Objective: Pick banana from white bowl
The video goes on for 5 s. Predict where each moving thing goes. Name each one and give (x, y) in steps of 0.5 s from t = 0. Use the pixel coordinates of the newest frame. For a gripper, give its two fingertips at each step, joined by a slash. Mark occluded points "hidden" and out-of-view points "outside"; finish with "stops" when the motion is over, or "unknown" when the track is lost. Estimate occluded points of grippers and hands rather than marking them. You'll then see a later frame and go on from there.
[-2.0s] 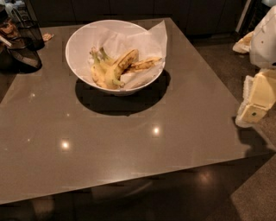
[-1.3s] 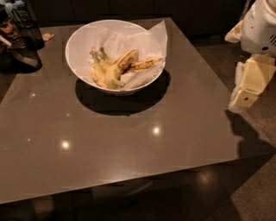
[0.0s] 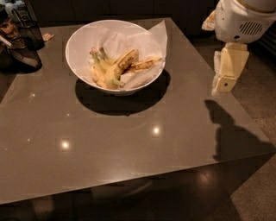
robot gripper: (217, 94)/(203, 28) (199, 78)/(175, 16) (188, 68)/(159, 8) (180, 62)/(149, 4) (172, 56)/(139, 0) (163, 53)/(125, 0) (160, 51)/(121, 0) (152, 49)/(114, 4) (141, 50)/(109, 16) (133, 53)/(111, 32) (129, 58)/(111, 42)

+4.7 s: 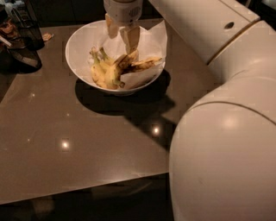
robot gripper: (130, 54)/(112, 38) (128, 59)/(111, 44) (126, 64)/(109, 50) (125, 68)/(109, 55) (127, 70)/(111, 58) (127, 72)/(112, 60) (127, 73)/(111, 62) (127, 74)/(111, 63) (127, 73)/(114, 63) (128, 72)/(117, 63) (129, 68)/(119, 58)

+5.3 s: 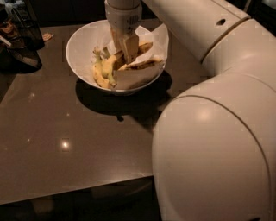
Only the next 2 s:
spotted yellow banana: (122, 59) (122, 56) (121, 53) (122, 55) (122, 59)
robot gripper: (130, 63)/(120, 54) (129, 61)/(120, 51) (129, 58)/(119, 48) (131, 60)/(121, 50) (131, 64)/(121, 54)

